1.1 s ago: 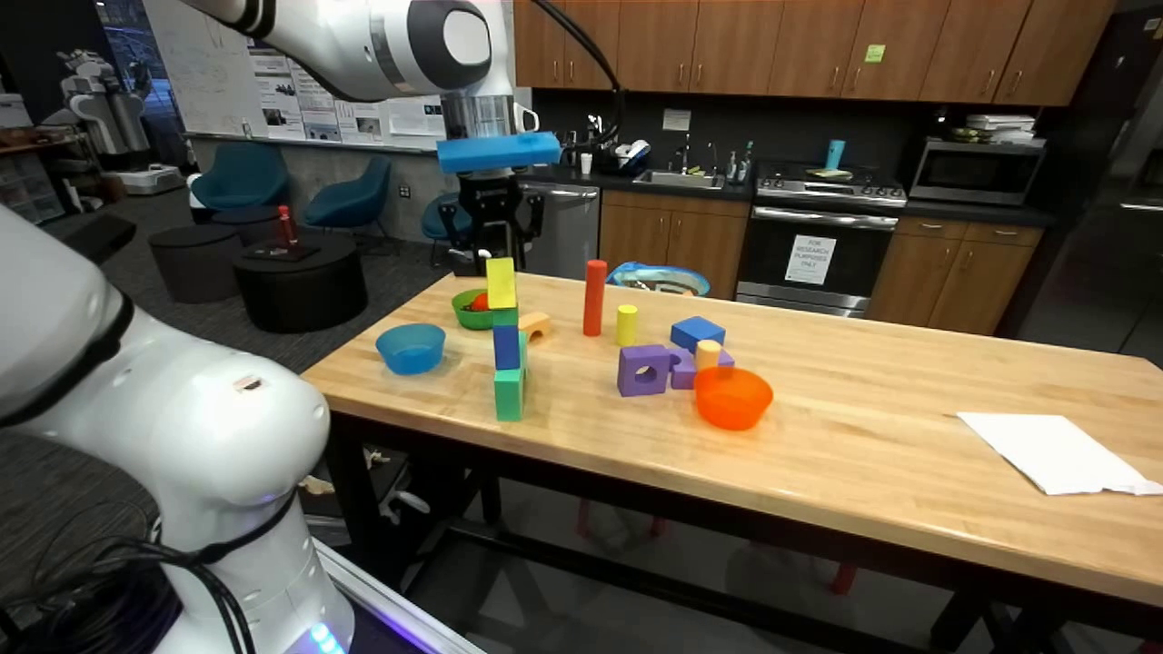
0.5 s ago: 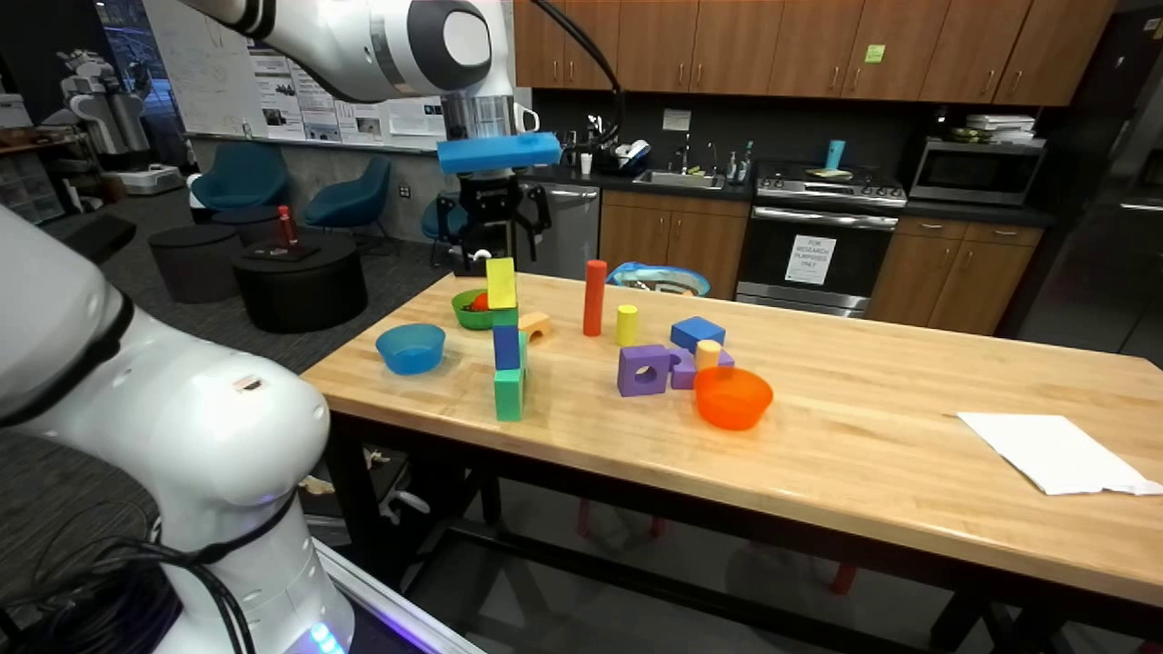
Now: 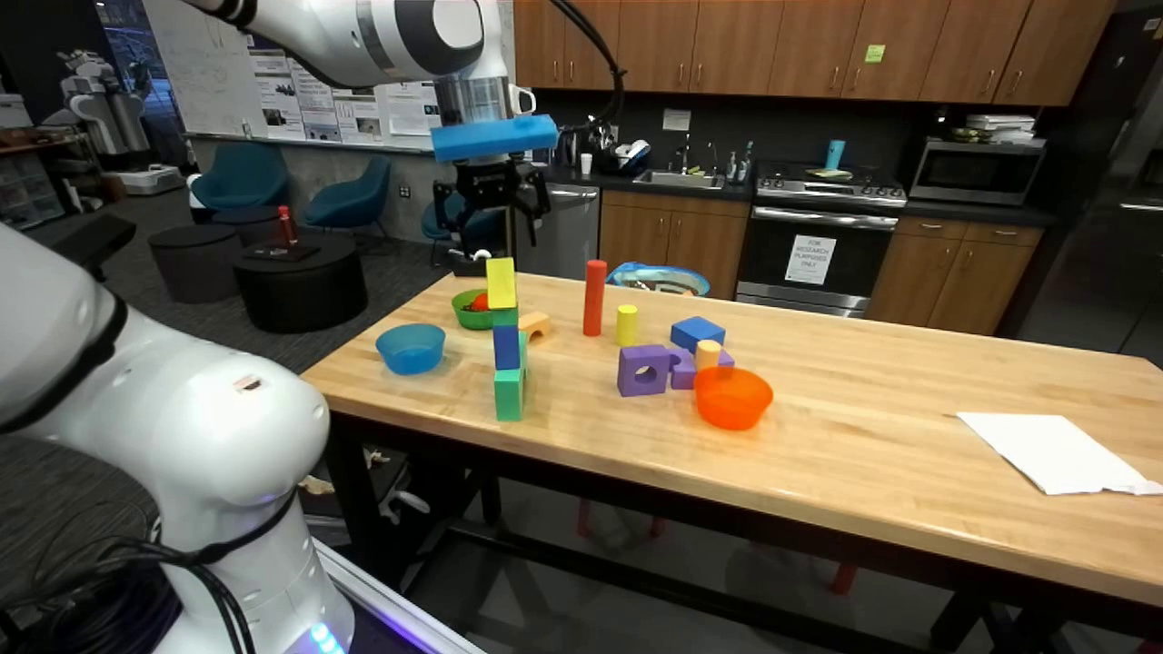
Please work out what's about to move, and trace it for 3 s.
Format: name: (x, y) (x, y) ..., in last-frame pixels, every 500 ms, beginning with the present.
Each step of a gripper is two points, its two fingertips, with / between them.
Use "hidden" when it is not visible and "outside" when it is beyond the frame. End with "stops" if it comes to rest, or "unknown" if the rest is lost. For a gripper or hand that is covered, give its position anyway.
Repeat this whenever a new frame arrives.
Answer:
gripper: (531, 247)/(471, 257) (527, 228)/(465, 241) (536, 233)/(472, 249) (579, 259)/(513, 279) (598, 297)/(538, 323) (601, 317)/(546, 347) (601, 317)/(547, 347)

